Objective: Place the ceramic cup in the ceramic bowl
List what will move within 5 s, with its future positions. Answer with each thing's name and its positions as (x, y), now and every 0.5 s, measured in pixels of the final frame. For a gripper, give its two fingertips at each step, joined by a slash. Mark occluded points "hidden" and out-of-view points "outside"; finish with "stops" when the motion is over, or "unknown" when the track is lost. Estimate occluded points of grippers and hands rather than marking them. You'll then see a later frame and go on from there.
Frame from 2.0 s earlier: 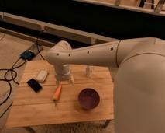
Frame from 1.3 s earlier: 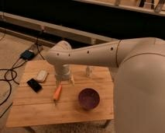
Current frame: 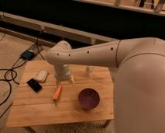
robot's right gripper: (58, 87)/(74, 86) (58, 87)/(74, 86) (58, 87)/(74, 86) (58, 87)/(74, 86) (58, 84)/(74, 82) (57, 78)/(71, 75) (57, 73)/(70, 70) (57, 69)/(70, 66) (58, 67)/(71, 65) (59, 65)/(72, 64) (60, 65)/(73, 64)

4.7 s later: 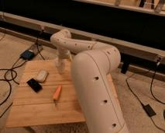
white cup: (60, 66) (60, 66) (61, 66) (62, 68) (63, 71) (64, 75) (68, 79) (75, 82) (81, 86) (82, 88) (83, 90)
robot's right gripper: (60, 65)/(72, 64) (61, 66)/(73, 65) (63, 68)/(72, 67) (66, 67)/(68, 67) (67, 69)/(68, 68) (68, 73)/(69, 73) (73, 77)/(74, 76) (81, 79)/(82, 79) (88, 84)/(89, 83) (91, 85)/(92, 85) (88, 86)/(88, 86)

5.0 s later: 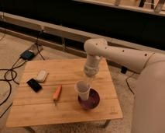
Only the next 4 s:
white cup: (83, 90) (84, 92) (85, 94) (86, 95) (85, 95) (87, 95) (89, 94) stops
robot's right gripper: (88, 86)/(88, 86) (89, 90)/(90, 90) (89, 90)/(89, 90) (87, 93)/(90, 87) (84, 95)/(91, 84) (84, 95)/(91, 84) (82, 93)/(91, 82) (78, 87)/(89, 77) (77, 80)/(91, 72)

